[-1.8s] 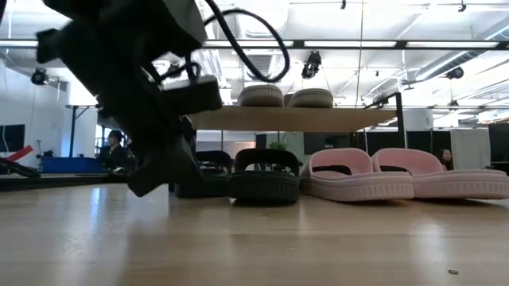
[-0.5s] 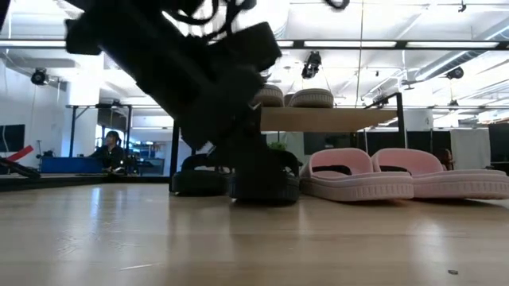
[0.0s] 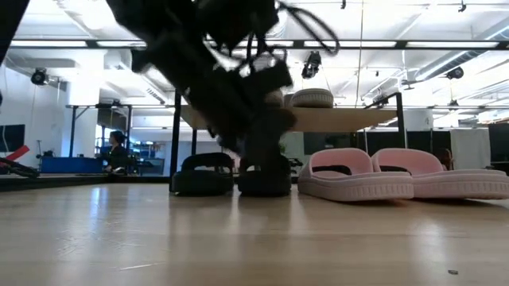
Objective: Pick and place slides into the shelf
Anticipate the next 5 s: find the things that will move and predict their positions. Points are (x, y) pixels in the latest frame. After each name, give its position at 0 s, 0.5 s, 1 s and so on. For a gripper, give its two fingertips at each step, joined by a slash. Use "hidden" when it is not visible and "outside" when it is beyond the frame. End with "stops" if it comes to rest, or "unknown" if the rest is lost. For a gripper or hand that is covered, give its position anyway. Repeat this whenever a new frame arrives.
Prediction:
pink slide sandal: (354, 177) (354, 177) (350, 177) (332, 175) (328, 176) (328, 176) (328, 176) (326, 175) (324, 175) stops
pink slide sandal: (432, 177) (432, 177) (432, 177) (432, 177) (432, 177) (432, 177) (427, 177) (402, 176) (376, 174) (367, 174) (366, 174)
robot's left gripper: (288, 173)/(288, 173) (374, 101)/(374, 101) (407, 170)/(407, 170) (360, 168)/(360, 168) (368, 87)/(368, 87) (214, 66)/(214, 66) (194, 74)/(194, 74) (195, 77)/(195, 77) (196, 77)/(196, 77) (196, 77)/(196, 77) (186, 90)/(186, 90)
robot's right gripper: outside outside outside outside outside outside outside (462, 200)/(462, 200) (425, 190)/(425, 190) (406, 184)/(406, 184) (401, 171)/(402, 170)

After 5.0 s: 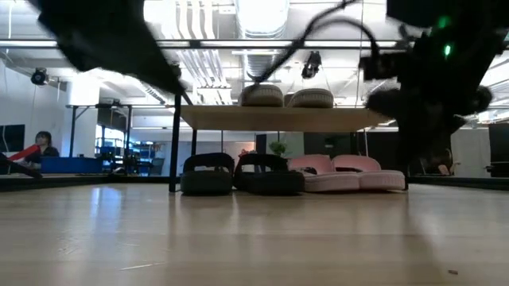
robot's left gripper: (186, 90)/(186, 90) (121, 125)/(121, 125) (123, 154)/(123, 154) (155, 177)/(155, 177) (171, 181)/(171, 181) (186, 186)/(186, 186) (183, 189)/(183, 189) (138, 183)/(138, 183) (132, 182)/(132, 182) (132, 177)/(132, 177) (181, 161)/(181, 161)
robot's right gripper: (401, 171)/(402, 170) (367, 169)/(367, 169) (346, 179)/(346, 179) (303, 176)/(304, 176) (283, 189)/(284, 189) (270, 176)/(270, 176) (272, 179)/(272, 179) (270, 178)/(271, 178) (259, 183)/(259, 183) (238, 171)/(238, 171) (247, 137)/(247, 137)

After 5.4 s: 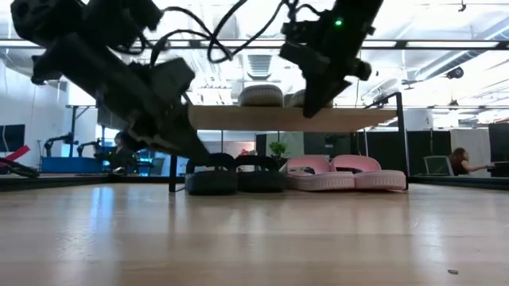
robot's left gripper: (209, 160)/(209, 160) (218, 174)/(218, 174) (210, 187)/(210, 187) (207, 188)/(207, 188) (207, 152)/(207, 152) (199, 150)/(199, 150) (199, 150)/(199, 150) (200, 149)/(200, 149) (200, 148)/(200, 148) (235, 88)/(235, 88) outside
robot's right gripper: (304, 117)/(304, 117) (323, 110)/(323, 110) (326, 112)/(326, 112) (327, 114)/(327, 114) (375, 140)/(375, 140) (402, 189)/(402, 189) (381, 185)/(381, 185) (344, 185)/(344, 185) (326, 186)/(326, 186) (347, 93)/(348, 94) outside

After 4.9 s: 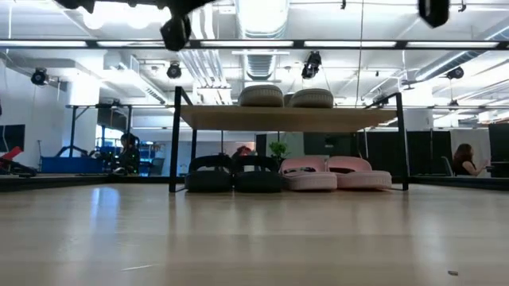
robot's left gripper: outside outside outside (155, 20)/(155, 20) (141, 76)/(141, 76) (127, 67)/(127, 67) (123, 70)/(123, 70) (124, 71)/(124, 71) stops
robot's right gripper: outside outside outside (392, 16)/(391, 17) (407, 39)/(407, 40) (412, 49)/(412, 49) (406, 69)/(406, 70) stops

